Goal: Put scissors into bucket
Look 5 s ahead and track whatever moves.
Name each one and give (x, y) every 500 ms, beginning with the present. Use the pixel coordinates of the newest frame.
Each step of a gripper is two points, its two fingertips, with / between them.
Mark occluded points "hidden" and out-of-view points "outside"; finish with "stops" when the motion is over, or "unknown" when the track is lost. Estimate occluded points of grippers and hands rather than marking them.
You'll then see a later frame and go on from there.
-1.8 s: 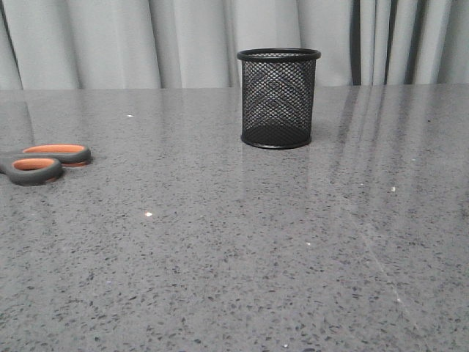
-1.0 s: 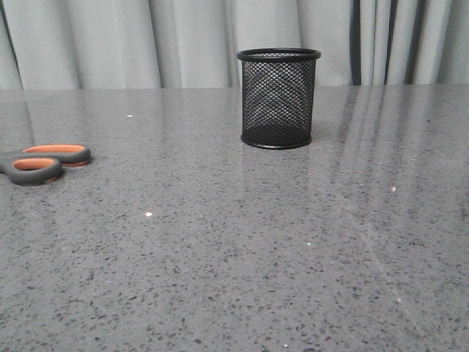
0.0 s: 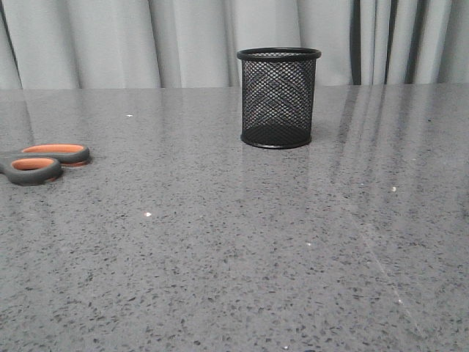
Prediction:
robot's left gripper: outside outside outside outside outside outside outside (3, 152)/outside outside outside (9, 49)/outside

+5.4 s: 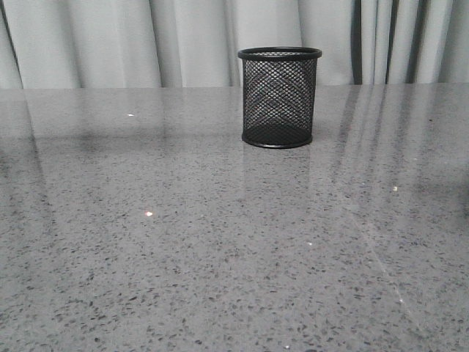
grey and orange scissors: hidden hidden hidden hidden hidden (285, 6) (300, 15) (307, 31) (303, 42) (299, 44) (295, 47)

